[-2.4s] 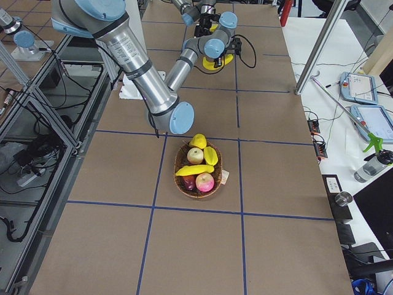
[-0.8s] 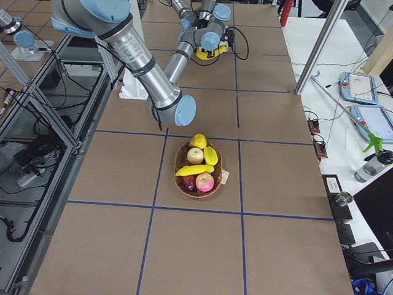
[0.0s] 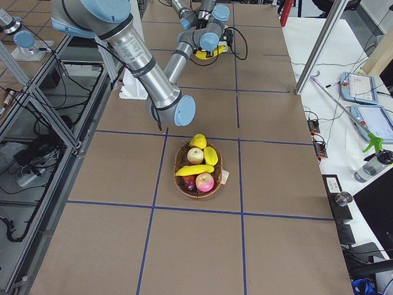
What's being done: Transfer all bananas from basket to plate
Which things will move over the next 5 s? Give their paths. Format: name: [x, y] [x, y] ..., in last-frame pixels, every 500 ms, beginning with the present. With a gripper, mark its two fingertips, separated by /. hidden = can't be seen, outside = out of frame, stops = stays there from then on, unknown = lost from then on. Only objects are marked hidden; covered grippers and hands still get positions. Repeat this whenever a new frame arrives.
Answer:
curved yellow banana: [211, 53] [211, 53] [213, 48] [216, 39] [217, 32] [216, 30] [215, 31] [216, 33] [217, 37] [219, 40] [219, 40]
robot's left gripper: [198, 56]/[195, 55] [198, 56]/[195, 55] [201, 54]/[198, 53] [206, 46]/[204, 46] [209, 33]/[209, 33] [208, 31]/[209, 31] [207, 33]/[208, 33] [207, 33]/[208, 33] [209, 26]/[212, 24] [211, 27]/[214, 24] [210, 33]/[213, 31]
robot's right gripper: [207, 53]/[207, 57] [207, 46]/[208, 59] [207, 45]/[208, 58] [209, 53]/[210, 67] [214, 64]/[214, 78] [219, 70]/[218, 85] [219, 72]/[219, 87] [219, 72]/[218, 87] [218, 77]/[218, 92] [204, 106]/[208, 121] [196, 125]/[203, 139]

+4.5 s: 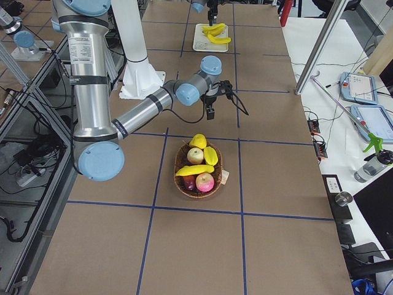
long yellow banana: [195, 170] [195, 170] [195, 170] [195, 170] [195, 170] [195, 170] [195, 169] [195, 169] [197, 165] [206, 149] [215, 133]
robot's left gripper: [211, 27]/[214, 24] [210, 33]/[212, 31] [218, 33]/[217, 33] [219, 25]/[216, 29] [217, 21]/[214, 27] [214, 25]/[212, 31] [214, 25]/[212, 31] stops
robot's right gripper: [205, 104]/[209, 119] [196, 124]/[203, 139] [196, 126]/[203, 141] [196, 127]/[203, 142] [192, 137]/[198, 152] [191, 157]/[196, 173] [185, 162]/[191, 177] [184, 165]/[189, 176] [188, 168]/[190, 175] [194, 161]/[197, 168] [205, 139]/[208, 146]

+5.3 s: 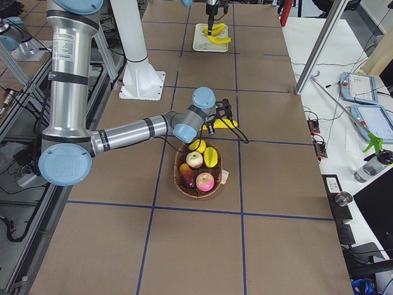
long yellow banana: [220, 124] [219, 106] [218, 88] [219, 76] [220, 71] [217, 65] [214, 60] [213, 56] [213, 54] stops
robot's left gripper: [210, 30]/[209, 35] [210, 31]/[209, 36] [210, 31]/[211, 35] [210, 32]/[213, 33] [214, 35]/[217, 36] [218, 41]/[222, 41] [217, 45]/[222, 46] [213, 50]/[218, 51] [211, 54]/[216, 56] stops
robot's right gripper: [209, 123]/[211, 130] [210, 96]/[211, 103] [207, 81]/[208, 87] [209, 73]/[210, 79] [213, 66]/[213, 73] [210, 61]/[210, 68] [204, 56]/[204, 62] [203, 51]/[203, 58] [203, 50]/[203, 56] stops

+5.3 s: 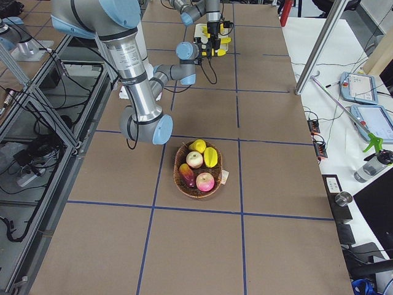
long yellow banana: [213, 52] [215, 46] [217, 41] [217, 40] stops
robot's left gripper: [213, 57]/[216, 57] [214, 57]/[216, 58] [214, 56]/[217, 57] [216, 50]/[218, 53] [217, 40]/[218, 43] [218, 37]/[218, 41] [219, 39]/[219, 43] [223, 33]/[221, 41] [227, 21]/[223, 28] [224, 4]/[221, 9] outside/[217, 1]
robot's right gripper: [201, 44]/[202, 59] [203, 44]/[203, 60] [209, 59]/[208, 75] [210, 86]/[211, 102] [208, 110]/[210, 127] [206, 123]/[210, 139] [206, 124]/[211, 140] [206, 125]/[211, 141] [204, 131]/[209, 147] [202, 145]/[209, 162] [195, 161]/[203, 179]

